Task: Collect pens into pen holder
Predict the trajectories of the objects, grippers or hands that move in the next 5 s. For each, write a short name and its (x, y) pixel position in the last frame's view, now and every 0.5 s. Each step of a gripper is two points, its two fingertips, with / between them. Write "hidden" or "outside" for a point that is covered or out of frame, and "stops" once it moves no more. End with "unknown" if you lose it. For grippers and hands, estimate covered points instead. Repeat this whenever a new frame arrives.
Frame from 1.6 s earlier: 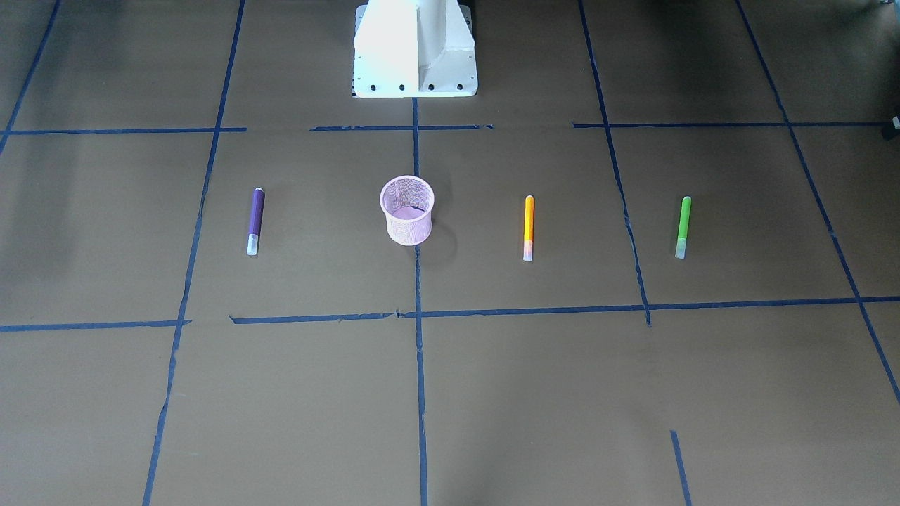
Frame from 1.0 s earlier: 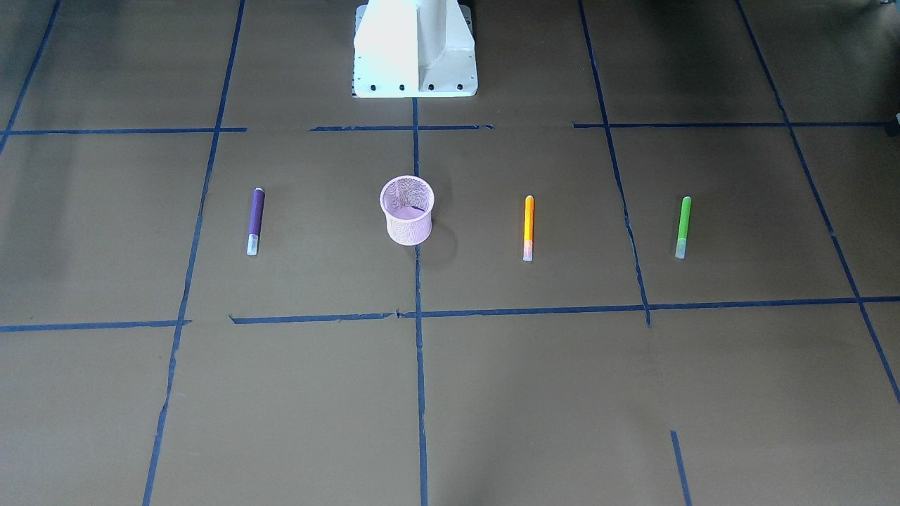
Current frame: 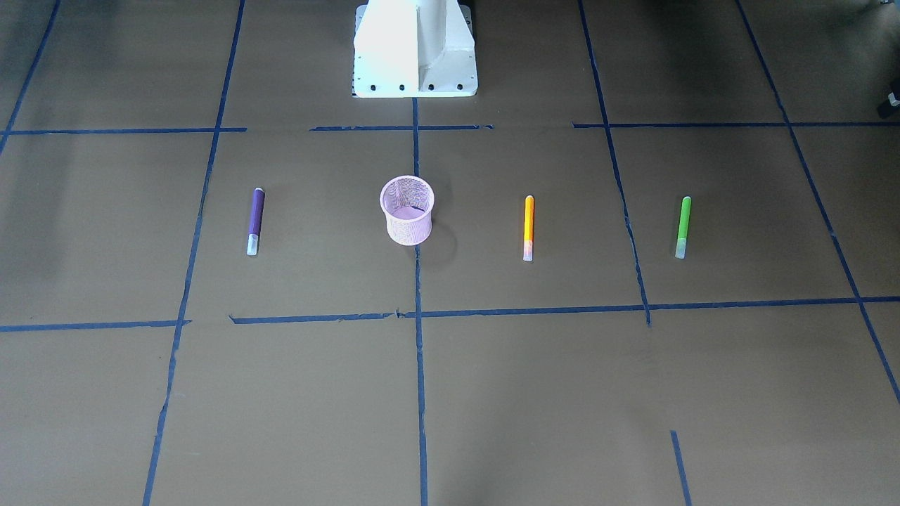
green pen: (683, 228) (683, 228) (683, 228) (683, 228) (683, 228) (683, 228) (683, 228) (683, 228) (681, 227) (651, 224) (621, 221)
robot's left gripper: outside/(880, 114) outside/(873, 104) (876, 124)/(827, 108) (793, 157)/(746, 144) (753, 201)/(708, 188) (716, 221)/(681, 210) (694, 224)/(667, 215) (689, 226)/(668, 219) (690, 229)/(672, 223) (687, 227)/(679, 224) (664, 226)/(656, 223)

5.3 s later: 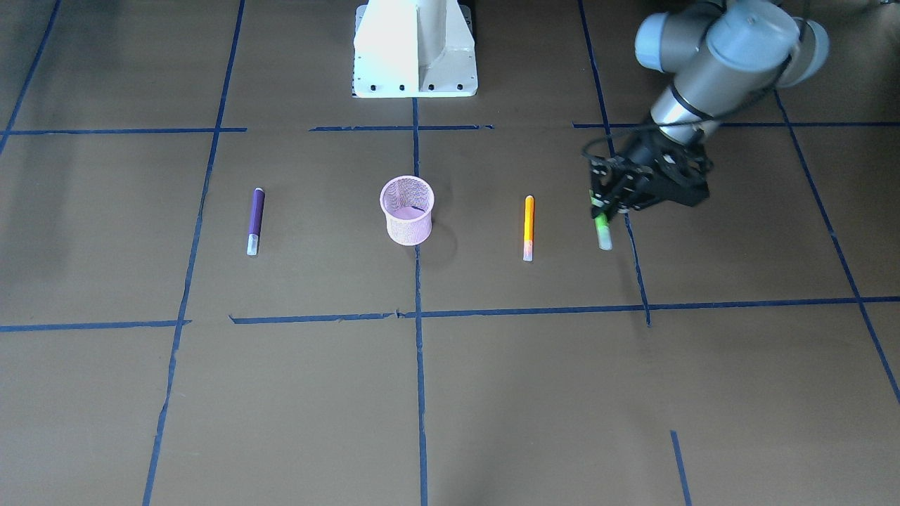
green pen: (600, 219) (493, 180) (415, 160) (416, 188) (414, 205) stops
robot's left gripper: (604, 219)/(595, 216) (474, 183)/(464, 179) (412, 166)/(403, 162) (422, 190)/(412, 186) (412, 209)/(402, 205) (419, 209)/(391, 198) (425, 189)/(375, 164) (489, 220)/(441, 201) (572, 238)/(522, 233) (619, 218)/(567, 216) (626, 210)/(574, 208)

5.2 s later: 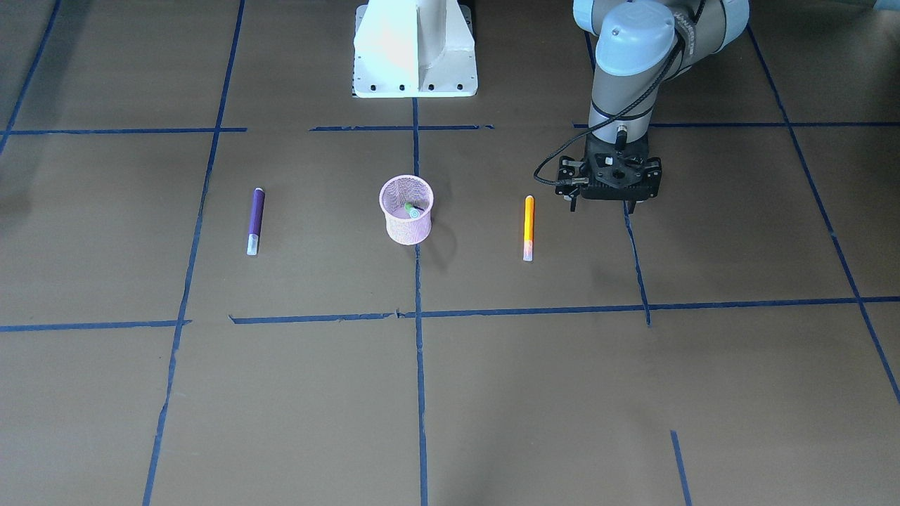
yellow pen: hidden hidden hidden hidden (1, 195) (116, 201) (249, 203) (367, 178) (381, 189) (395, 200) (409, 211)
robot's left gripper: (627, 210)/(574, 208) (627, 211)/(575, 209) (626, 210)/(574, 208) (626, 209)/(574, 207) (625, 208)/(573, 206) (624, 207)/(572, 204) (624, 207)/(571, 204) (622, 206)/(568, 203) (621, 206)/(567, 203) (620, 206)/(566, 202) (601, 211)/(549, 206)
robot's right gripper: outside outside outside outside outside (113, 215)/(104, 219) (262, 206)/(253, 210) (376, 178)/(366, 181) (400, 176)/(390, 179) (400, 180)/(386, 183) (413, 162)/(368, 173)

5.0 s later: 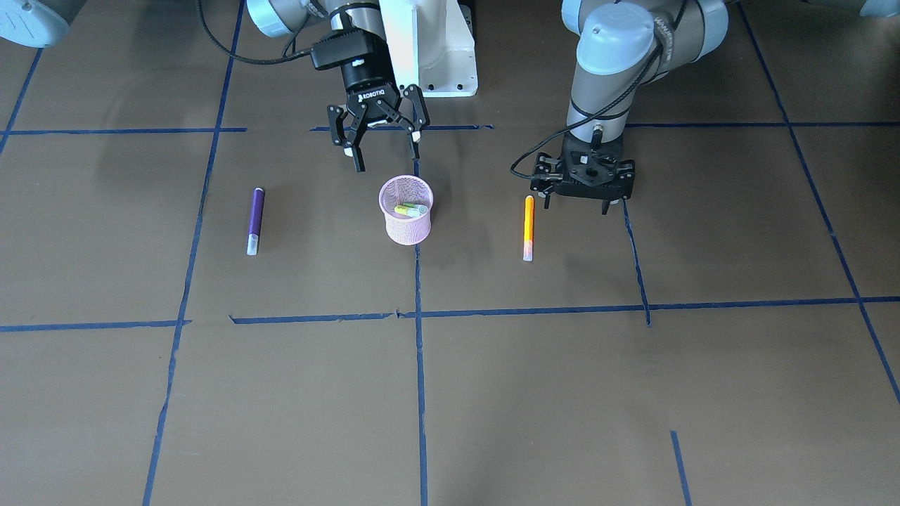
orange pen: (529, 228) (529, 228) (529, 228) (529, 228) (529, 228) (527, 227) (513, 224) (483, 205) (432, 165) (421, 171) (423, 189)
robot's left gripper: (601, 211)/(549, 206) (570, 224)/(522, 217) (553, 227)/(513, 222) (543, 234)/(511, 230) (541, 236)/(516, 233) (537, 235)/(520, 233) (529, 234)/(520, 233) (489, 208)/(480, 205) (441, 173)/(431, 169) (419, 170)/(409, 165) (433, 202)/(424, 199)
robot's right gripper: (413, 162)/(368, 173) (391, 127)/(340, 145) (331, 135)/(283, 150) (235, 162)/(183, 168) (205, 166)/(148, 170) (202, 163)/(145, 168) (196, 156)/(139, 161) (180, 152)/(123, 158) (164, 153)/(106, 160) stops

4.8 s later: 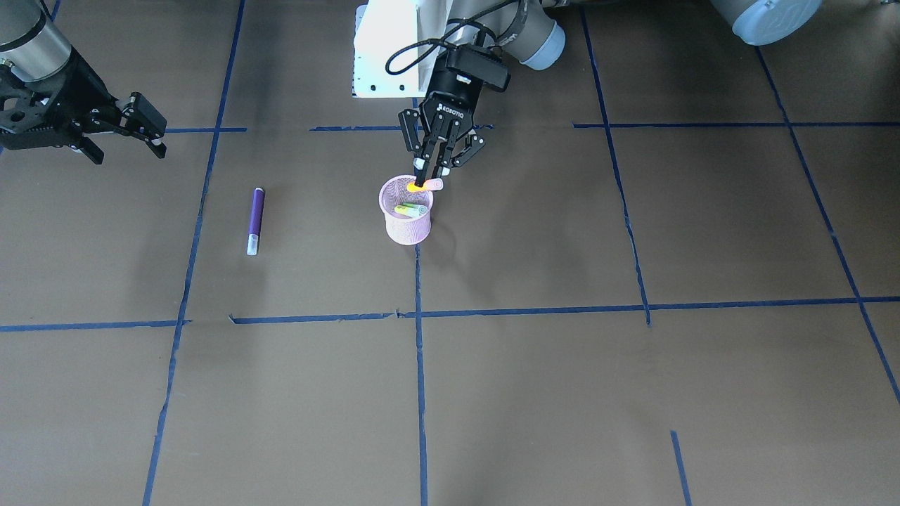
orange pen: (425, 186) (421, 195) (417, 204) (413, 211) stops
robot's left gripper: (430, 191)/(420, 188) (431, 204)/(421, 201) (429, 200)/(412, 195) (425, 168)/(376, 146) (464, 187)/(414, 163) (510, 190)/(458, 175) (519, 185)/(466, 172) (522, 187)/(470, 174) (542, 190)/(490, 182) (548, 191)/(496, 184) (551, 191)/(499, 184)
robot's right gripper: (162, 155)/(104, 162) (162, 159)/(105, 166) (162, 161)/(104, 167) (169, 168)/(112, 173) (230, 190)/(177, 191) (284, 216)/(233, 216) (280, 229)/(231, 227) (282, 226)/(239, 224) (281, 225)/(243, 223) (277, 226)/(246, 224) (264, 226)/(255, 226)

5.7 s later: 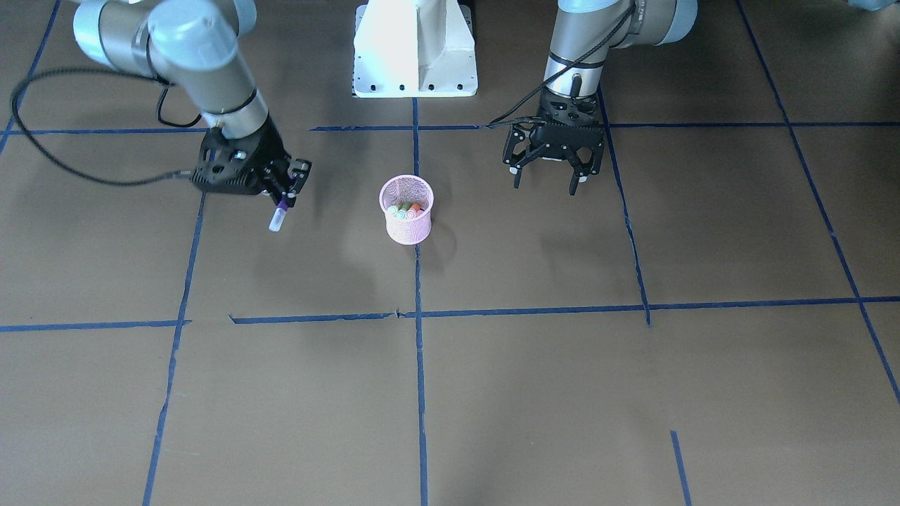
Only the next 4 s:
purple pen: (284, 202) (343, 172) (371, 163) (380, 167) (383, 173) (385, 179) (387, 185) (391, 193) (395, 201)
robot's left gripper: (569, 193)/(518, 187) (606, 202)/(555, 195) (646, 209)/(594, 201) (649, 210)/(596, 202) stops
robot's right gripper: (292, 204)/(282, 203) (356, 166)/(346, 166) (378, 166)/(368, 167) (387, 168)/(377, 169) (397, 172)/(386, 173) (396, 180)/(386, 180) (395, 186)/(384, 186) (407, 177)/(371, 179) (384, 147)/(327, 154)

